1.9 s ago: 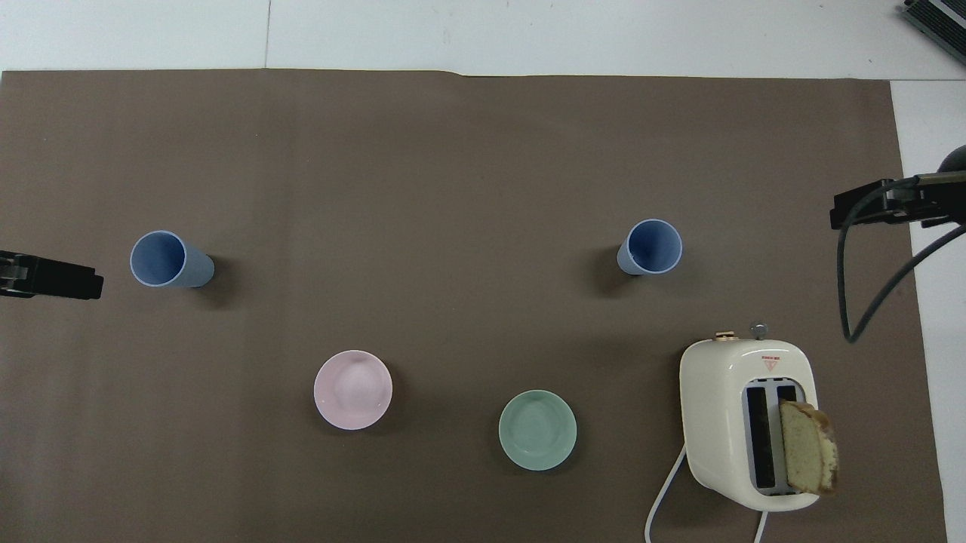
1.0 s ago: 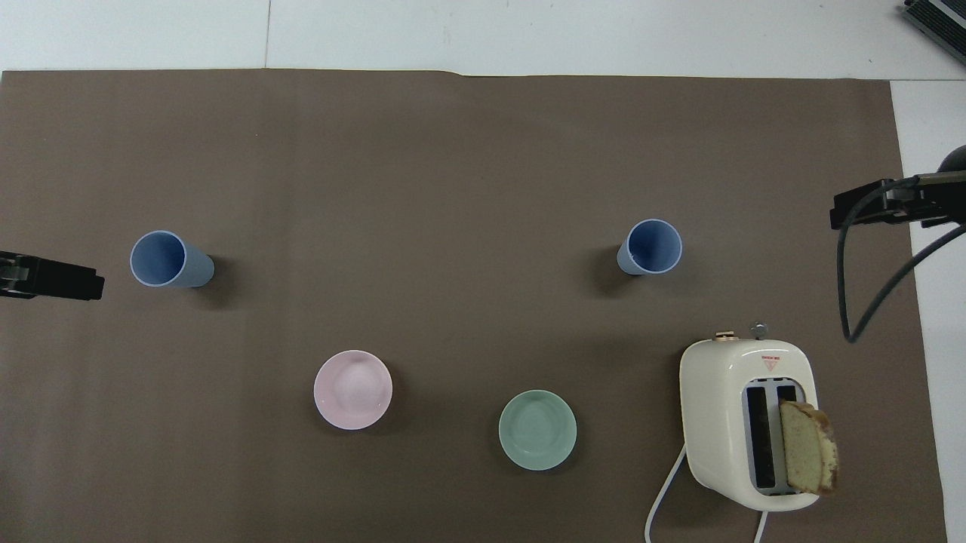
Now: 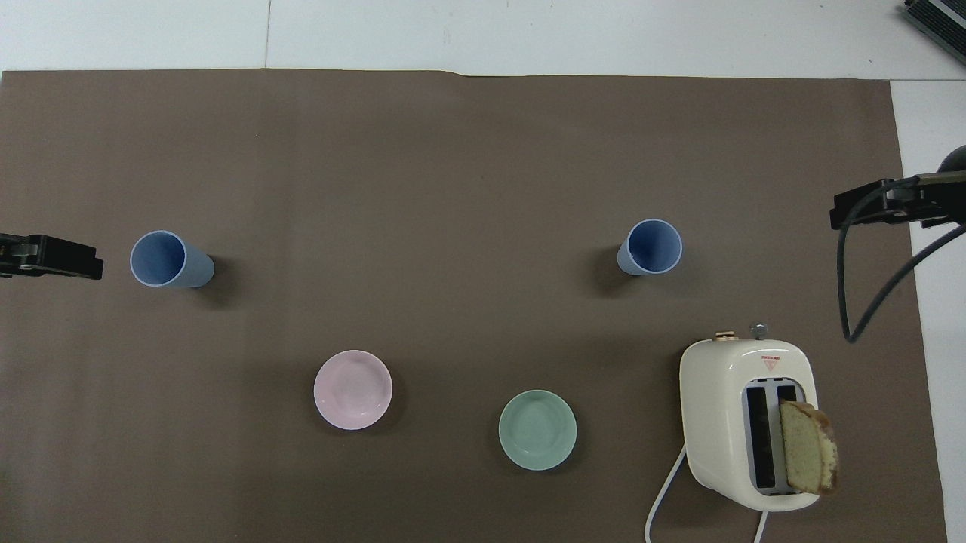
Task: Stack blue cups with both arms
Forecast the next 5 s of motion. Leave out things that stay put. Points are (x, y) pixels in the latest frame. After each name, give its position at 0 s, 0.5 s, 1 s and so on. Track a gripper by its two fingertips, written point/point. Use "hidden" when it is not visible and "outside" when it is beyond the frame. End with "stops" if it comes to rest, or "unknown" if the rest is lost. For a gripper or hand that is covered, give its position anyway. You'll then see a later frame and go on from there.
blue cup: (171, 261) (171, 261) (171, 261) (170, 260) (169, 253) (181, 237) (261, 231) (391, 236) (434, 253) (435, 256) (435, 265)
robot's left gripper: (89, 271)/(4, 271) (113, 263)/(42, 269) (146, 261)/(85, 273) (154, 265)/(104, 277) (144, 269)/(141, 269) (129, 244)/(126, 244) (236, 241)/(233, 242) (378, 240)/(376, 241) (411, 258)/(408, 259) (411, 264)/(408, 265) (411, 272)/(409, 273)

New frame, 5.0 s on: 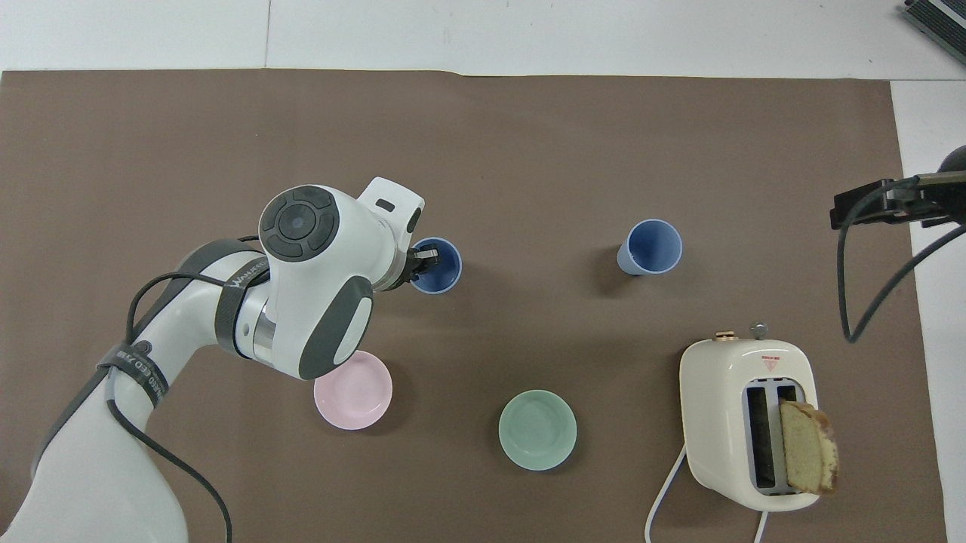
blue cup: (651, 247) (651, 247) (651, 247) (651, 247) (651, 247) (651, 247) (649, 247) (649, 243) (614, 233) (525, 233) (472, 238)
robot's left gripper: (411, 272)/(409, 273) (409, 249)/(375, 262) (294, 241)/(229, 250) (208, 260)/(141, 259) (160, 258)/(85, 253) (100, 267)/(10, 261) (77, 277)/outside (81, 278)/outside (70, 267)/outside stops
robot's right gripper: (925, 216)/(839, 219) (925, 216)/(839, 219) (886, 206)/(806, 208) (786, 219)/(722, 220) (728, 236)/(673, 238) (704, 244)/(652, 247) (681, 250)/(655, 252) (667, 245)/(665, 245) (611, 237)/(608, 237) (553, 246)/(551, 245) (510, 242)/(508, 242)

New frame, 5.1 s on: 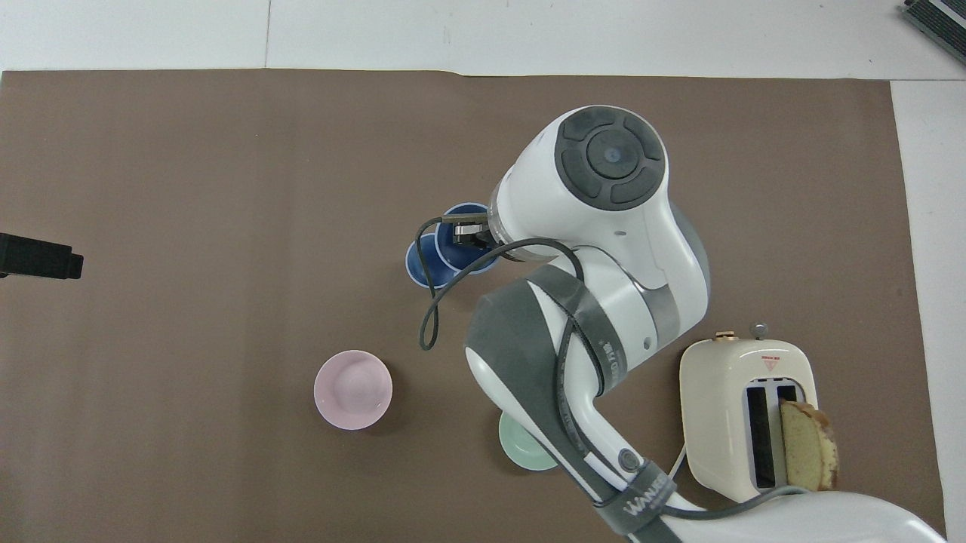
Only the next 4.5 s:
blue cup: (466, 238) (438, 249) (433, 249) (433, 250) (432, 256) stops
robot's right gripper: (502, 245)/(500, 245) (469, 255)/(467, 255) (462, 255)/(460, 255) (465, 255)/(463, 255) (467, 259)/(464, 259) (482, 257)/(448, 258) (531, 238)/(473, 240) (676, 204)/(609, 207) (764, 201)/(691, 199) (871, 209)/(791, 205)

